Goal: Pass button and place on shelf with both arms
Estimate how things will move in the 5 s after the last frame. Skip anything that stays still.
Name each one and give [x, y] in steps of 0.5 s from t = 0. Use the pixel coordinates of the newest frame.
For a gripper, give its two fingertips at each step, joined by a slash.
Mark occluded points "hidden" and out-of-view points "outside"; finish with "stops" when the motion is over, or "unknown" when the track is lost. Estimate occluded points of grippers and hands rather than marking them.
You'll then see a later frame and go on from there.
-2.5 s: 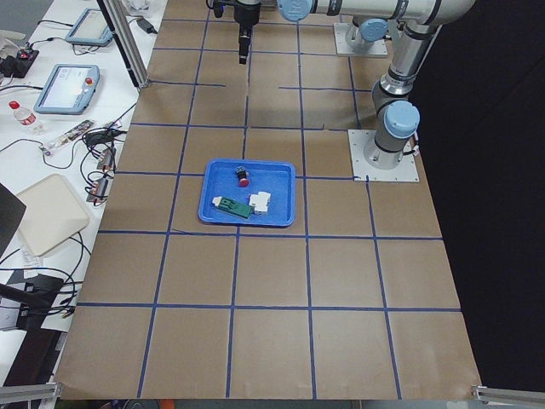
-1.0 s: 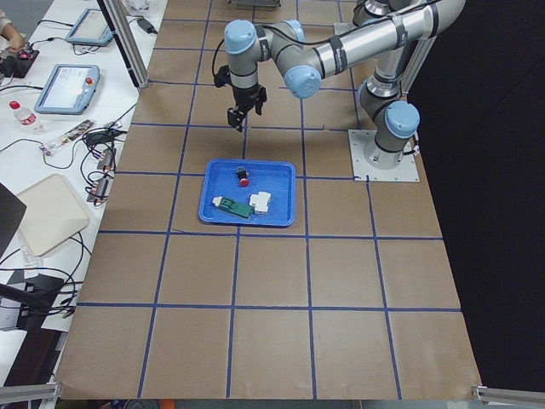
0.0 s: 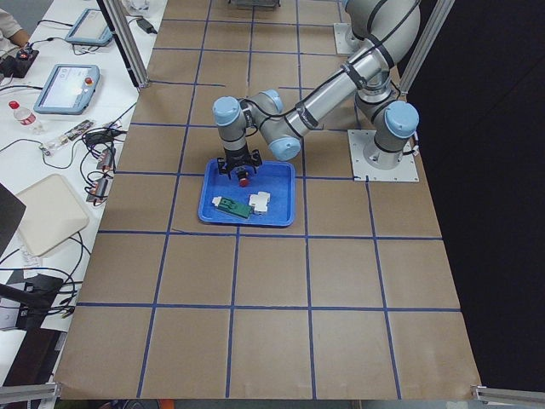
red and black push button: [242, 176] [242, 176] [241, 177] [240, 178] [241, 134] [242, 90] [249, 59] [258, 34] [265, 21] stops
robot's left gripper: [233, 181]/[256, 175] [234, 186]/[256, 180] [235, 187]/[255, 182] [238, 185]/[248, 183] [234, 156]/[245, 155] [239, 103]/[249, 103] [247, 63]/[257, 63] [257, 40]/[267, 39] [260, 32]/[271, 32] stops
robot's right gripper: outside outside outside outside outside outside outside outside outside/[258, 2] outside/[258, 5] outside/[261, 12]

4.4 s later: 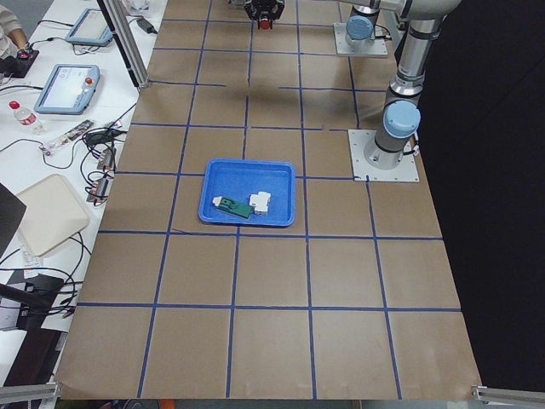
robot's right gripper: outside/[257, 4] outside/[260, 11] outside/[265, 18] [262, 5]/[268, 25] [266, 8]/[271, 28] [265, 7]/[270, 27] [264, 4]/[267, 25] [265, 9]/[269, 29] [267, 12]/[271, 31] [269, 16]/[274, 32] [269, 17]/[273, 33]

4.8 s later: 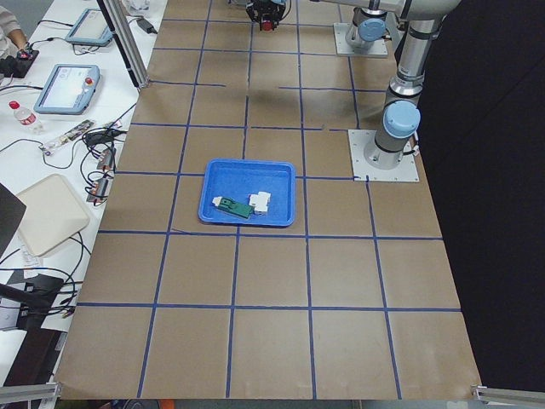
robot's left gripper: [262, 34]/[272, 34] [264, 35]/[274, 34] [264, 36]/[274, 35] [264, 36]/[274, 35] [262, 36]/[276, 35] [257, 35]/[280, 33] [255, 41]/[277, 39] [247, 55]/[269, 50] [250, 63]/[273, 55] [266, 65]/[287, 52] [265, 62]/[280, 47]
robot's right gripper: [269, 17]/[274, 33] [270, 18]/[274, 32] [271, 21]/[274, 31] [272, 23]/[274, 31] [272, 23]/[274, 30] [270, 22]/[272, 29] [261, 14]/[263, 20] outside outside outside outside

